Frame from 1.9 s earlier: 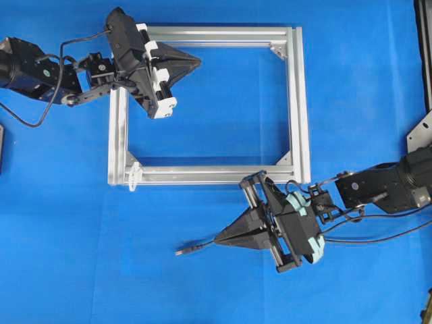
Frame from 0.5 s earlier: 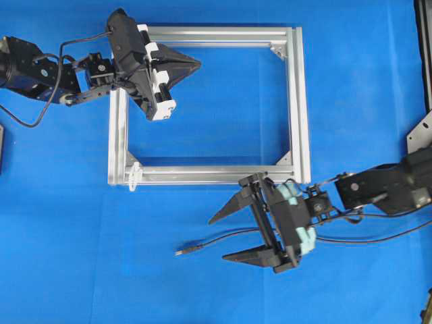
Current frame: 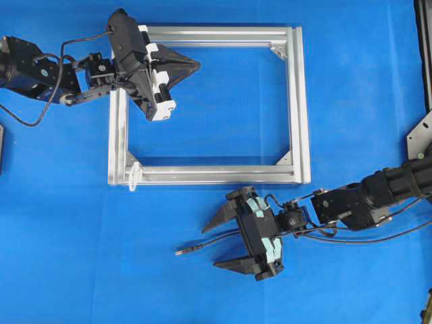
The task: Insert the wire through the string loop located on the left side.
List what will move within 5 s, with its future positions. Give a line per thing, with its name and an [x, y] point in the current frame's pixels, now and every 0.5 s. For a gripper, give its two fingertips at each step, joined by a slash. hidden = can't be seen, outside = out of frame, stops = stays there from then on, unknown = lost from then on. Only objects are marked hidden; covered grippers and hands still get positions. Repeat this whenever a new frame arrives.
black wire with plug: [304, 236] [304, 238] [304, 239] [304, 237] [304, 236] [304, 236] [304, 236] [302, 221] [299, 202] [295, 189] [285, 195]
robot's right gripper: [215, 271]/[204, 231] [210, 253]/[208, 248] [209, 251]/[209, 250] [214, 249]/[213, 248] [215, 247]/[214, 247] [215, 247]/[215, 246] [215, 247]/[215, 246] [207, 217]/[207, 216] [204, 174]/[204, 173] [199, 174]/[198, 173] [171, 176]/[171, 176]

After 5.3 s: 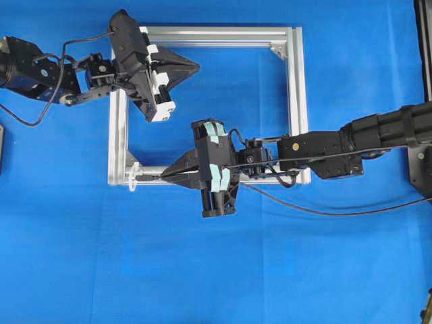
black wire with plug: [278, 200] [279, 202] [279, 202] [279, 202] [278, 201] [274, 198] [266, 202] stops
robot's left gripper: [199, 65]/[200, 68] [199, 65]/[201, 68] [199, 65]/[201, 68] [199, 65]/[201, 68] [199, 65]/[201, 68] [199, 65]/[200, 67] [199, 65]/[201, 68] [191, 65]/[192, 68] [131, 77]/[132, 80] [97, 83]/[98, 86] [100, 139]/[99, 142]
robot's right gripper: [165, 177]/[165, 176] [167, 177]/[167, 177] [167, 177]/[167, 177] [167, 177]/[167, 177] [167, 177]/[167, 177] [153, 178]/[153, 177] [138, 178]/[138, 178] stops

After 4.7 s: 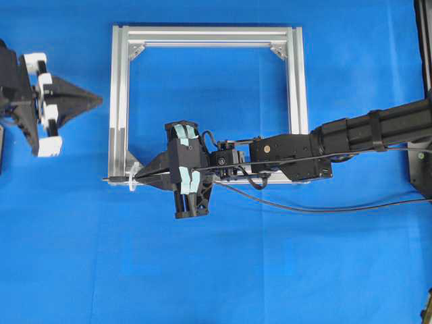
black wire with plug: [266, 202] [266, 202] [266, 202] [266, 202] [266, 202] [266, 202] [266, 202] [263, 204] [261, 206] [256, 207] [239, 203]
robot's left gripper: [100, 99]/[100, 102] [98, 153]/[97, 156] [99, 148]/[94, 177] [103, 140]/[95, 187] [124, 158]/[117, 202] [125, 158]/[117, 202] [124, 160]/[118, 200] [122, 177]/[121, 183] [121, 177]/[120, 184] [96, 175]/[94, 182] [61, 171]/[60, 178]
robot's right gripper: [137, 178]/[137, 177] [137, 178]/[137, 177] [138, 178]/[138, 177] [138, 178]/[138, 177] [138, 178]/[138, 177] [138, 178]/[138, 177] [138, 178]/[138, 177] [139, 178]/[139, 177] [141, 199]/[141, 156] [154, 201]/[154, 158] [156, 208]/[155, 164]

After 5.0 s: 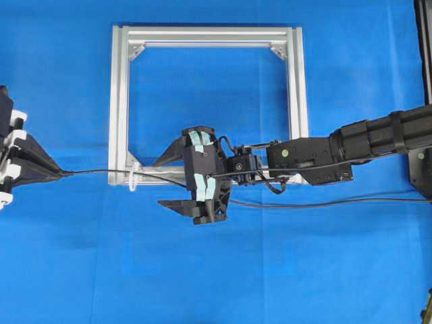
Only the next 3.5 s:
black wire with plug: [238, 202] [238, 203] [236, 207] [245, 205] stops
robot's left gripper: [60, 171]/[59, 178] [59, 171]/[58, 177] [59, 178]/[58, 184] [61, 162]/[53, 202] [62, 160]/[51, 199] [63, 145]/[49, 188] [64, 138]/[51, 182] [64, 136]/[52, 181]
robot's right gripper: [156, 208]/[155, 164] [156, 208]/[155, 164] [156, 209]/[155, 165] [157, 210]/[155, 166] [153, 207]/[152, 161] [153, 191]/[152, 140] [153, 190]/[152, 138] [153, 188]/[153, 137]

